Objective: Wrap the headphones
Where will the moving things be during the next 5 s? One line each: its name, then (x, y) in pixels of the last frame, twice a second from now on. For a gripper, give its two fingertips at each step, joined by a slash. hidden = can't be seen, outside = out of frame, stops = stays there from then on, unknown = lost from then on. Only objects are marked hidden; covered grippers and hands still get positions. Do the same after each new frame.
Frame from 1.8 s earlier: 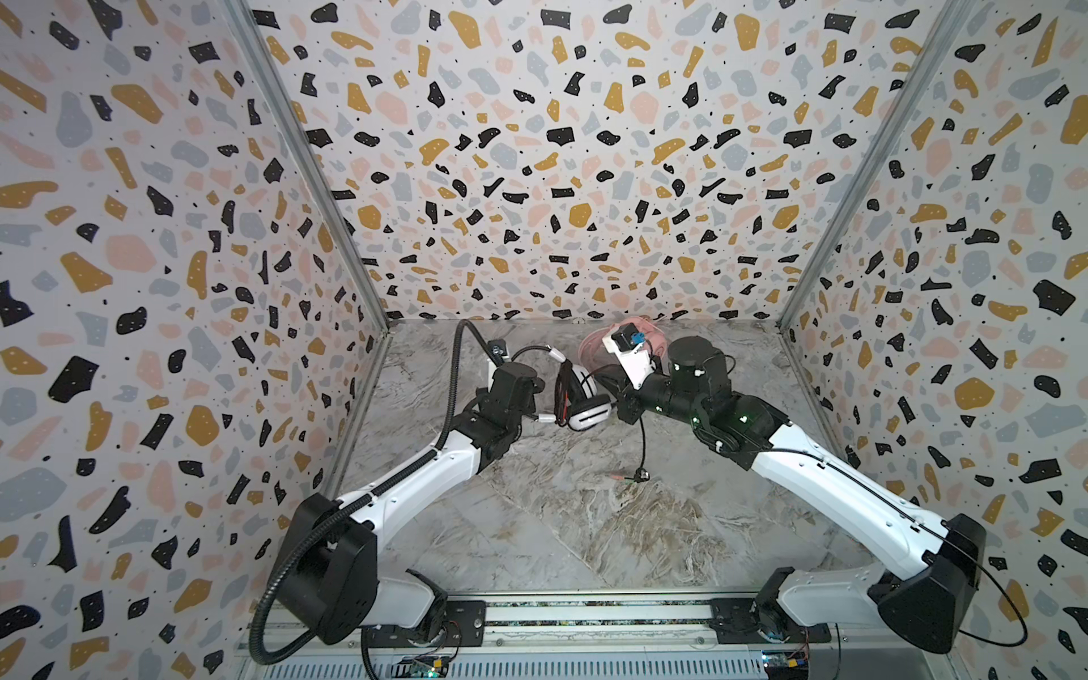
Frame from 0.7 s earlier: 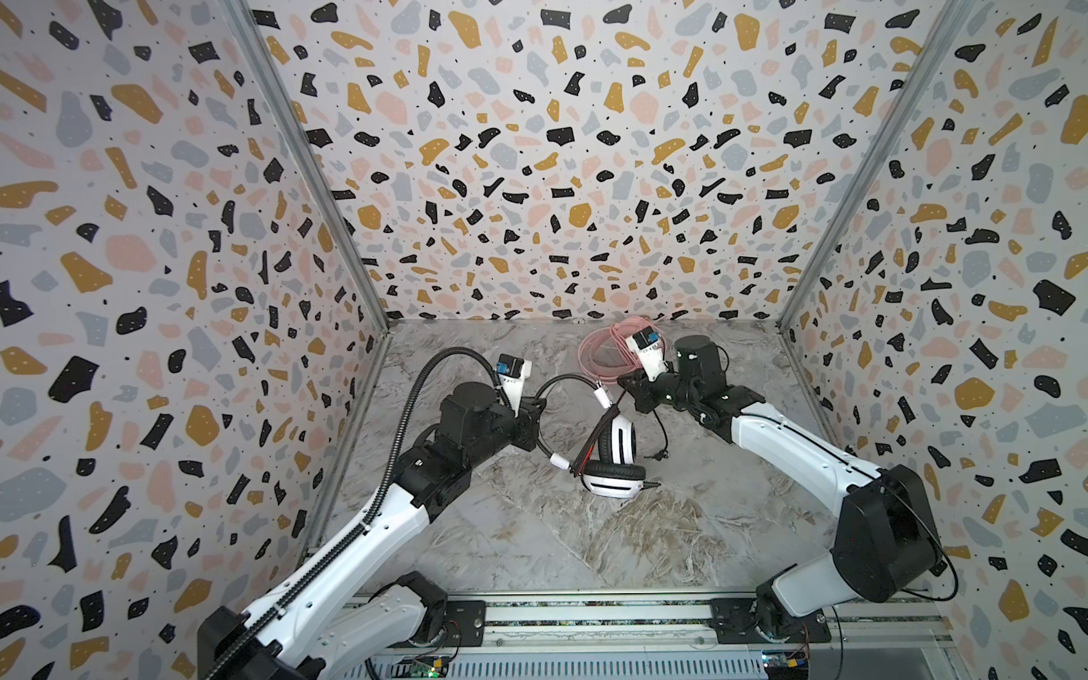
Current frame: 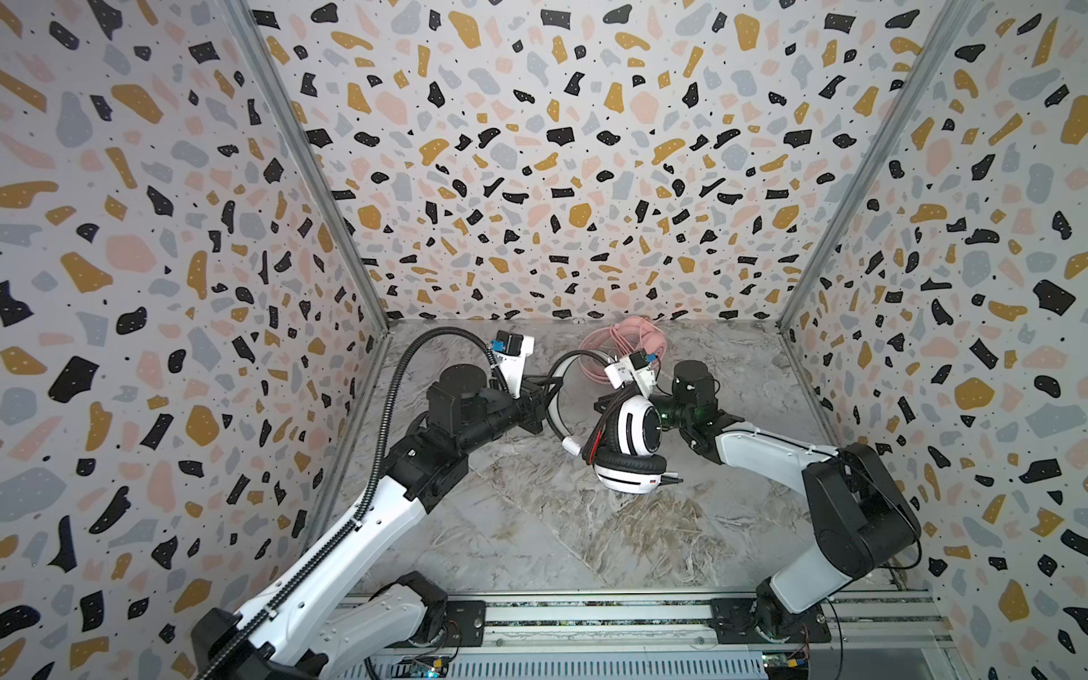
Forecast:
black and white headphones: (609, 425) (607, 403) (580, 365) (573, 364) (574, 364) (576, 366) (577, 367) (578, 367) (577, 367) (557, 353) (521, 337)
robot's left gripper: (560, 380)/(562, 381) (551, 360)/(553, 361) (515, 341)/(517, 341) (506, 342)/(508, 342) (510, 344)/(511, 343) (514, 348)/(515, 348) (516, 348)/(518, 348) (518, 349)/(520, 349) (518, 349)/(520, 349) (502, 344)/(504, 343) (446, 344)/(448, 343)
robot's right gripper: (596, 405)/(599, 400) (596, 419)/(599, 415) (597, 426)/(601, 421) (597, 428)/(599, 424) (579, 443)/(585, 433) (586, 442)/(596, 431) (578, 451)/(587, 438) (576, 452)/(584, 442) (579, 451)/(581, 449) (583, 451)/(583, 450) (575, 488)/(575, 487)

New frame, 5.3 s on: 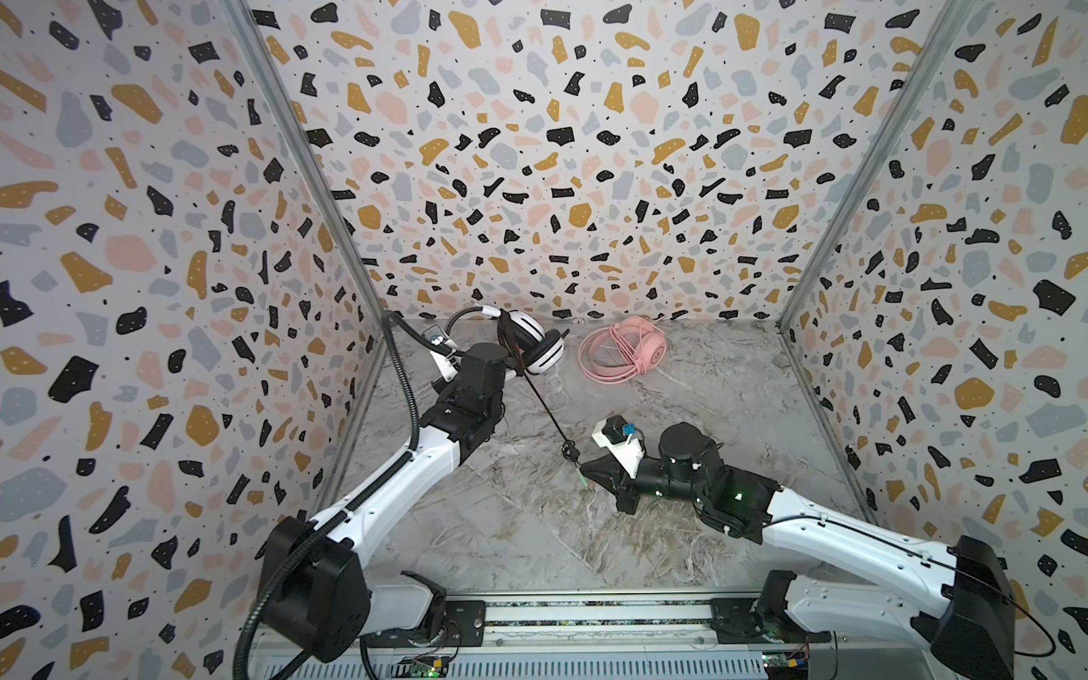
black and white headphones: (508, 343) (551, 398) (583, 426) (593, 435) (573, 409) (528, 402) (478, 401) (462, 389) stops
robot's left gripper: (448, 355)/(450, 354) (495, 388)/(497, 388) (538, 396)/(540, 396) (541, 400)/(543, 401) (523, 390)/(525, 390) (469, 401)/(471, 400) (427, 423)/(428, 422) (424, 418)/(425, 417) (425, 415)/(437, 398) (398, 417)/(415, 397) (371, 447)/(394, 430)
robot's right gripper: (577, 471)/(578, 470) (603, 399)/(604, 398) (622, 378)/(622, 377) (612, 410)/(613, 409) (615, 418)/(621, 411) (617, 431)/(625, 423) (617, 449)/(625, 443) (619, 451)/(627, 445) (627, 447)/(636, 441) (652, 432)/(664, 429) (755, 417)/(782, 431)

